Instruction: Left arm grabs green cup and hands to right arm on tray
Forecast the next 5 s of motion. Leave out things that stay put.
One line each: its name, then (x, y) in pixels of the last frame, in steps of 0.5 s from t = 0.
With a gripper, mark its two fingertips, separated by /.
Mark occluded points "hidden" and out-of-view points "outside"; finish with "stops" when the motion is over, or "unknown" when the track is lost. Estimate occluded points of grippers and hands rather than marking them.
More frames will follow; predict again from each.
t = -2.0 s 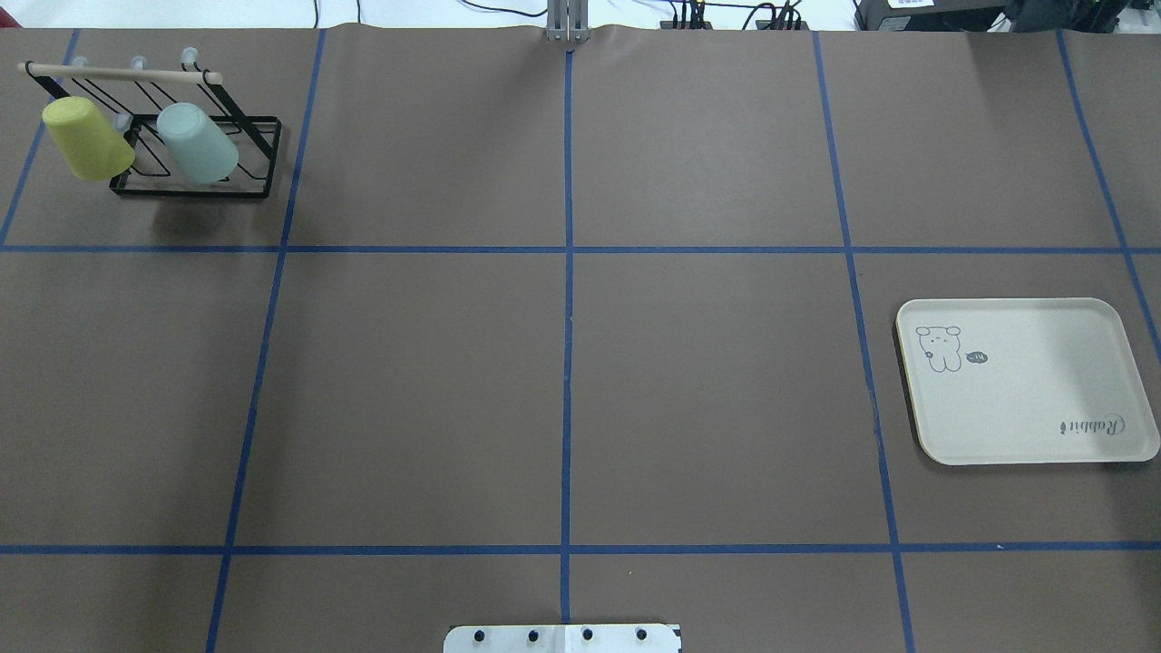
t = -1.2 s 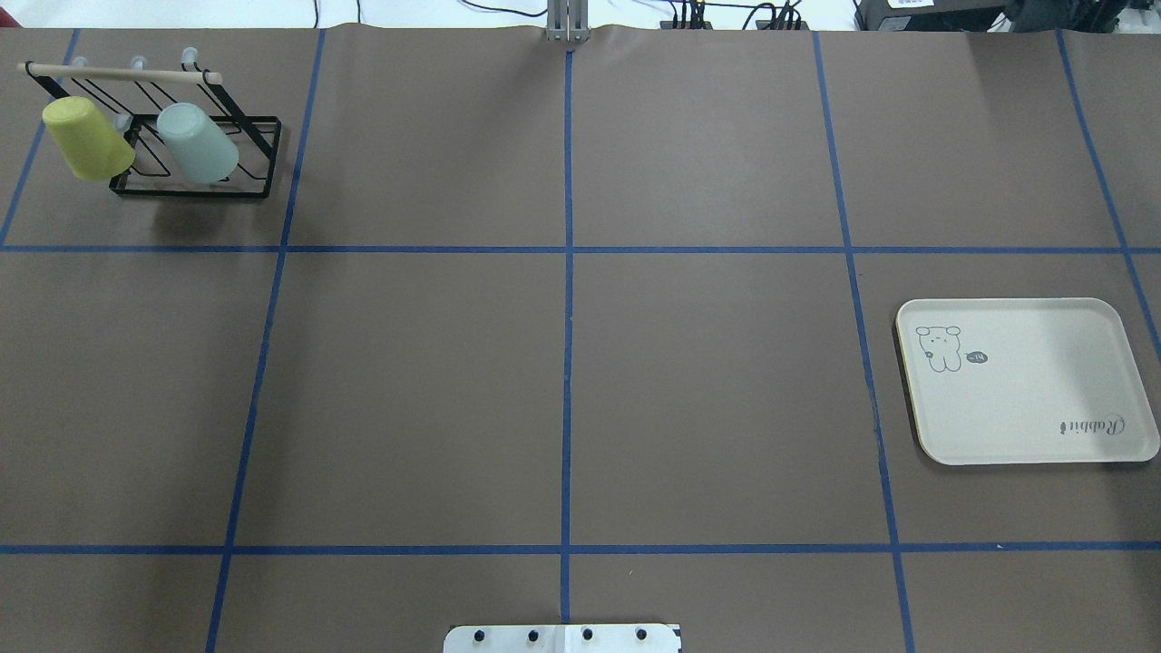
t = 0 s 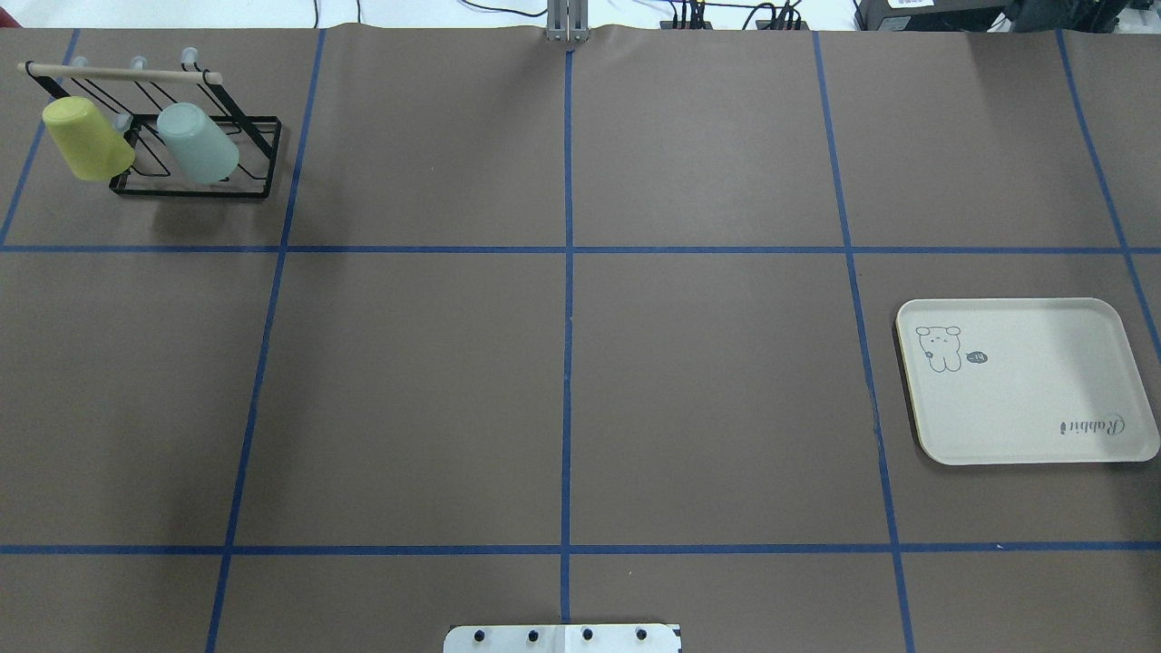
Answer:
pale green cup: (198, 143) (198, 143) (198, 143) (198, 143) (198, 143) (198, 143) (198, 143) (198, 142) (200, 137) (201, 131) (172, 102)
robot's left gripper: outside outside outside/(3, 135) (60, 118)/(128, 132) (120, 115)/(189, 128) (140, 115)/(207, 129) (148, 127)/(215, 141) (155, 131)/(221, 146) (169, 135)/(215, 145) (163, 120)/(209, 130) (128, 89)/(178, 100)

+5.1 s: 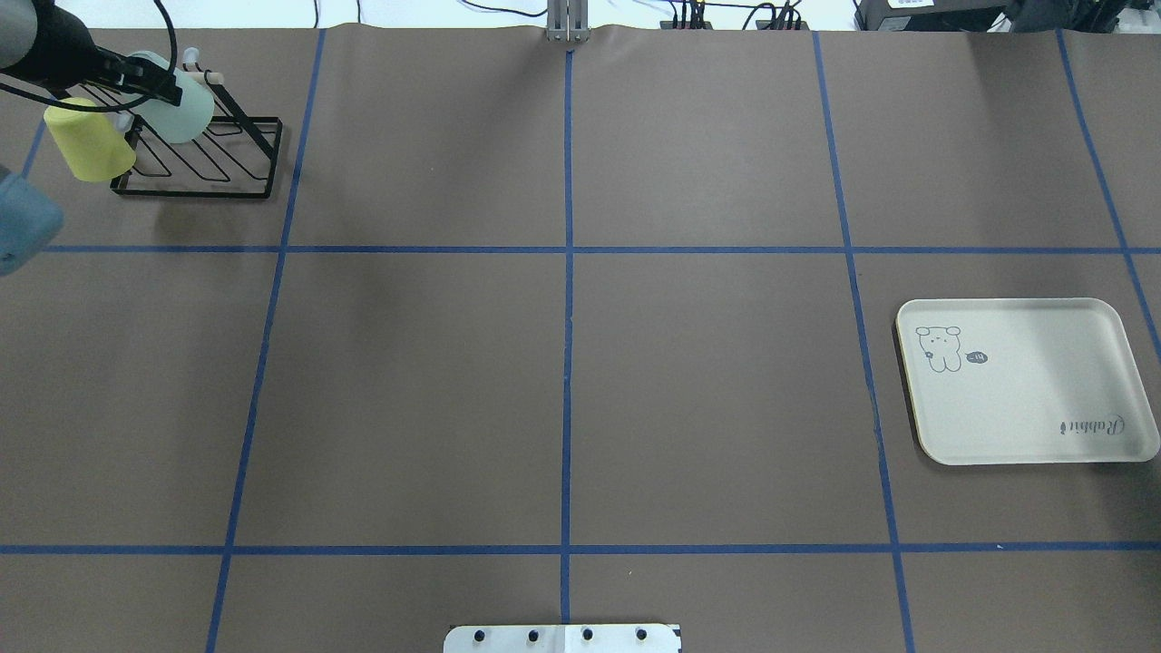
pale green cup: (169, 98) (128, 67) (167, 73) (253, 93) (362, 110) (434, 120) (479, 198) (488, 228) (496, 225) (507, 220) (508, 222)
robot's left gripper: (120, 85)/(170, 96) (61, 53)/(117, 60) (132, 75)/(183, 73) (226, 99)/(269, 86) (341, 125)/(376, 101) (411, 129)/(442, 95) (433, 220)/(462, 194) (440, 244)/(469, 221) (447, 238)/(476, 211) (458, 234)/(488, 205) (459, 237)/(489, 208)
robot's right gripper: outside outside (1098, 177)/(1149, 160) (1011, 110)/(1053, 120) (890, 91)/(913, 117) (817, 136)/(810, 160) (829, 127)/(776, 159) (757, 133)/(699, 171) (659, 196)/(631, 228) (607, 241)/(591, 266) (599, 234)/(578, 261)

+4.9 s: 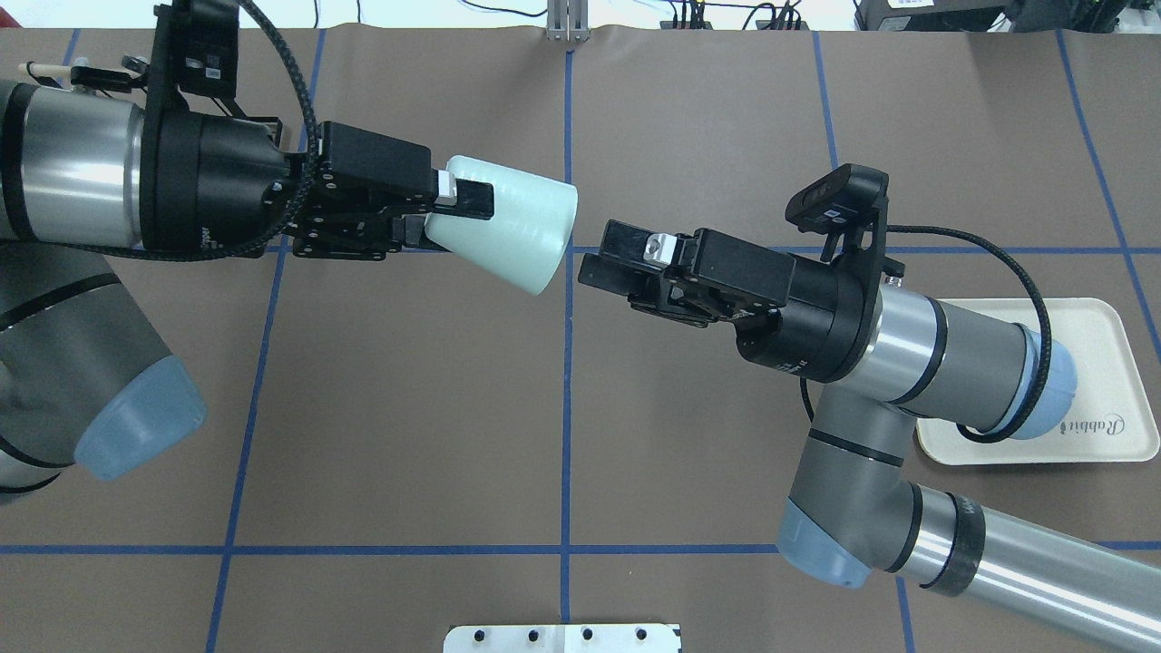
pale green cup: (508, 221) (508, 224) (509, 231) (512, 232) (515, 229) (525, 218) (577, 186) (633, 151) (745, 122) (884, 114) (994, 147)
robot's left gripper: (459, 236)/(489, 207) (458, 238)/(489, 209) (461, 243)/(491, 214) (466, 253)/(496, 224) (466, 255)/(498, 222) (443, 238)/(485, 195) (419, 196)/(458, 147) (414, 191)/(456, 145) (393, 186)/(448, 155) (297, 215)/(362, 212) (148, 230)/(212, 244)
robot's right gripper: (600, 238)/(581, 264) (593, 221)/(572, 250) (582, 203)/(564, 235) (562, 183)/(550, 212) (543, 187)/(540, 197) (548, 192)/(548, 194) (596, 161)/(596, 164) (636, 123)/(638, 125) (745, 83)/(747, 85) (867, 82)/(870, 83) (972, 131)/(975, 131)

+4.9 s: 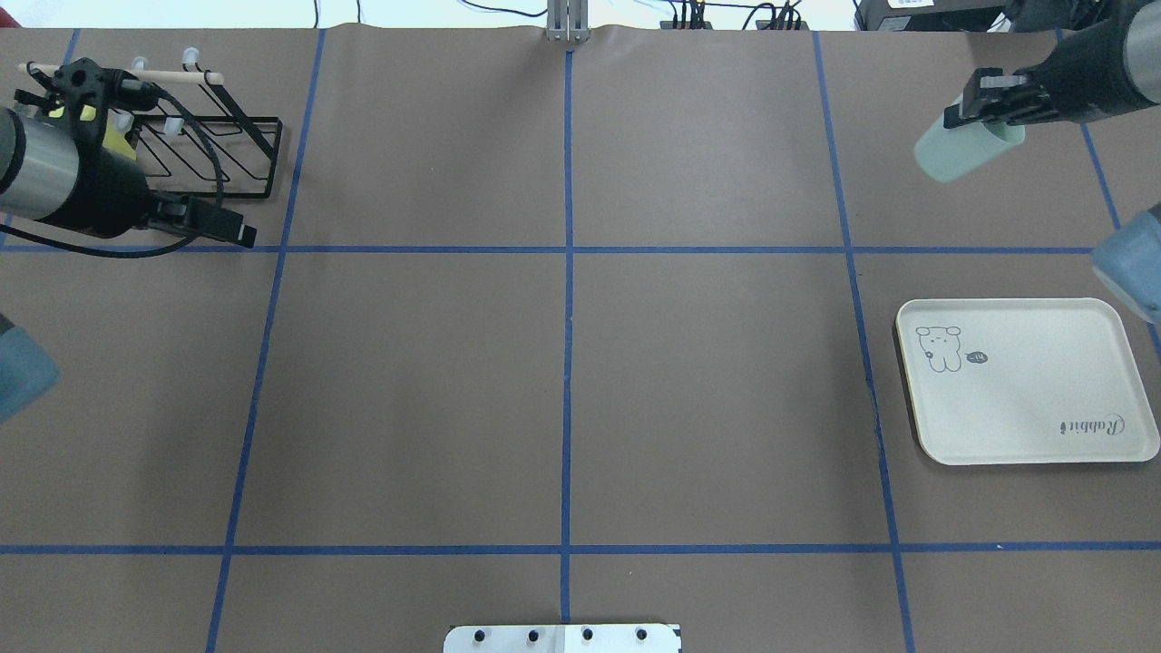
pale green cup: (969, 142) (1082, 168) (1104, 195) (1094, 208) (1082, 236) (1076, 305) (1061, 353) (1051, 359) stops
robot's left gripper: (182, 227)/(246, 238) (12, 235)/(81, 256) outside outside outside outside outside outside outside outside outside
robot's right gripper: (947, 119)/(950, 120) (1057, 157)/(1060, 157) (1084, 184)/(1087, 184) (1070, 200)/(1073, 200) (1046, 249)/(1049, 249) (1048, 325)/(1052, 324) (1030, 353)/(1044, 351) (1004, 350)/(1058, 341) (1055, 309)/(1123, 292) (1157, 264)/outside outside

